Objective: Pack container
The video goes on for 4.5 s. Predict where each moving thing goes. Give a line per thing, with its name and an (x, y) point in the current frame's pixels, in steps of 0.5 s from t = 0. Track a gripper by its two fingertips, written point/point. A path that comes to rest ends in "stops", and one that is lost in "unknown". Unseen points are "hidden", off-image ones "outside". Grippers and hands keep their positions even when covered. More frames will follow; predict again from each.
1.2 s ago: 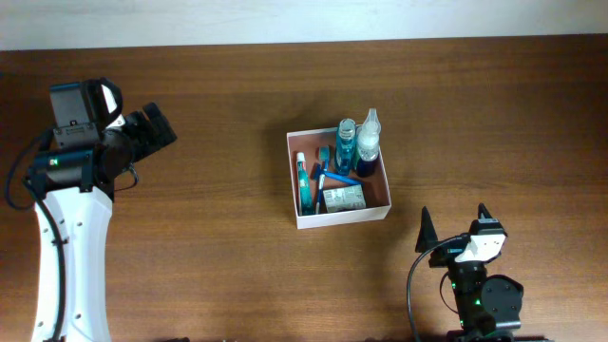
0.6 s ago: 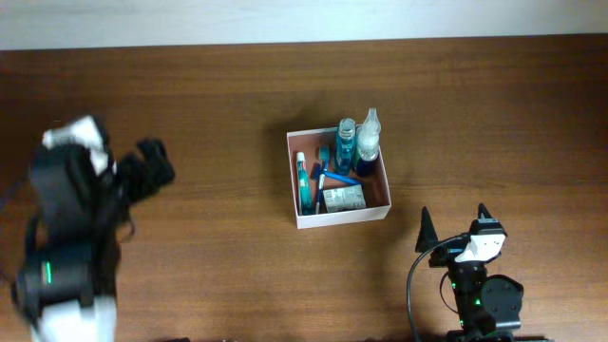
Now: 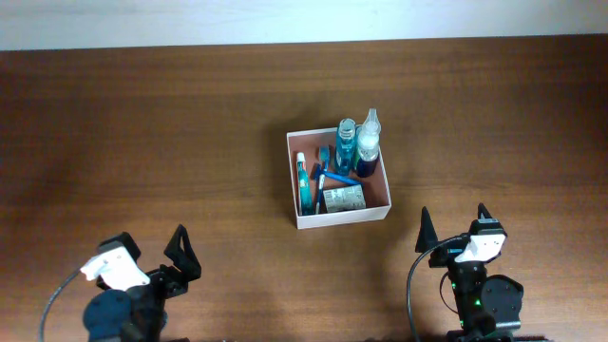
robot's left gripper: (134, 245)/(181, 226) (140, 226)/(185, 213) (151, 215)/(204, 218) (144, 219)/(198, 218) stops

